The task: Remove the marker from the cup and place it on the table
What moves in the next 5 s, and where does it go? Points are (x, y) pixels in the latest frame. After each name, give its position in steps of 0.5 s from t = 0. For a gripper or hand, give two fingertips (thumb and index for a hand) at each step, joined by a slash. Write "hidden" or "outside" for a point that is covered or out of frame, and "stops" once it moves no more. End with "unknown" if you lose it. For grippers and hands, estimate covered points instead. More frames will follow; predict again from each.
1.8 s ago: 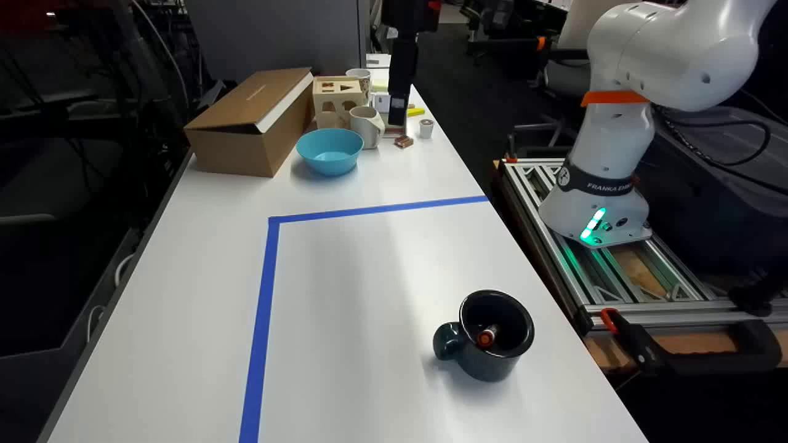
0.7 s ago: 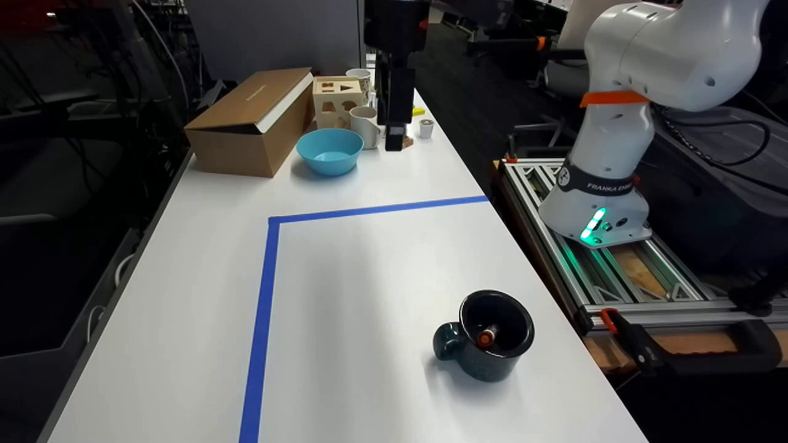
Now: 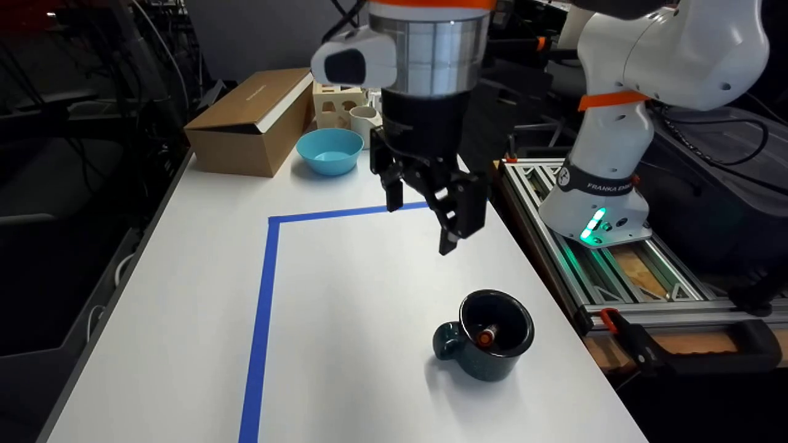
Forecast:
gripper: (394, 209)/(443, 247) (425, 250)/(484, 289) (428, 268)/(487, 306) (434, 300)/(498, 339) (453, 313)/(517, 352) (460, 313)/(522, 355) (456, 306)/(512, 347) (466, 319)/(498, 343) (466, 319)/(491, 339) (471, 327)/(486, 338) (472, 330)/(483, 338)

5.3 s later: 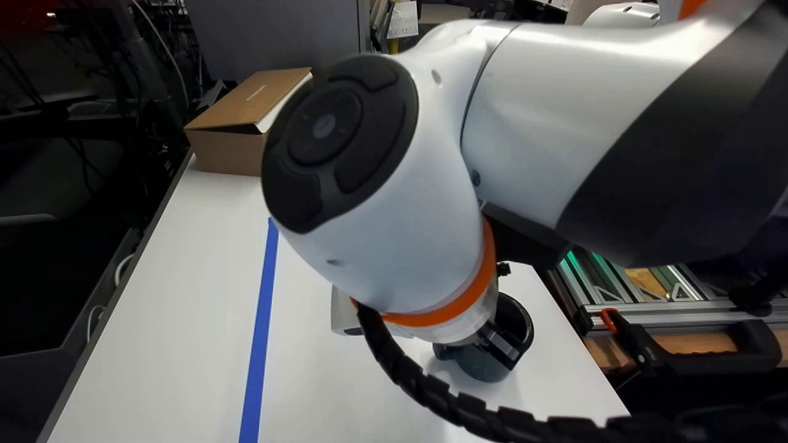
marker with red-brown cap: hidden hidden (493, 277) (475, 231) (441, 212) (415, 207) (398, 217) (383, 227) (382, 232) (381, 237) (377, 240)
gripper: (467, 326)/(477, 334) (470, 311)/(482, 320) (480, 257)/(490, 266) (470, 206)/(477, 214) (433, 184)/(438, 189) (395, 179)/(397, 183) (375, 193)/(377, 197) (363, 210)/(366, 214) (358, 226)/(361, 229) (358, 230)/(363, 236) (347, 225)/(365, 242)

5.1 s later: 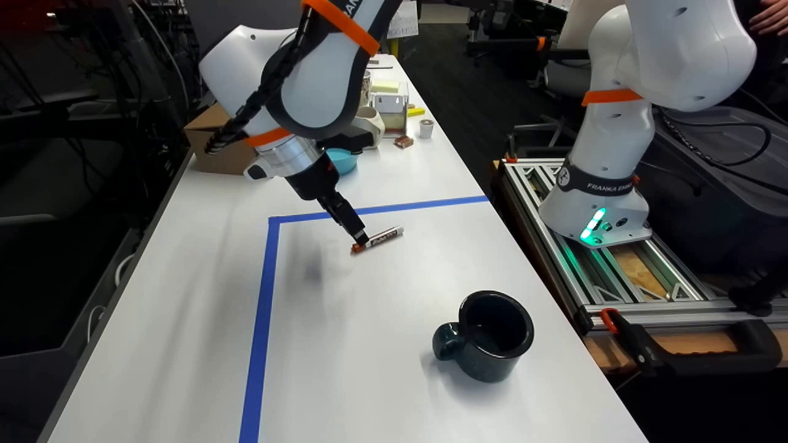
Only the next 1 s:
human hand: (763, 2)/(750, 21) (755, 2)/(745, 20) (754, 27)/(754, 45)
gripper: (345, 222)/(364, 241) (339, 198)/(357, 218) (339, 188)/(357, 209)

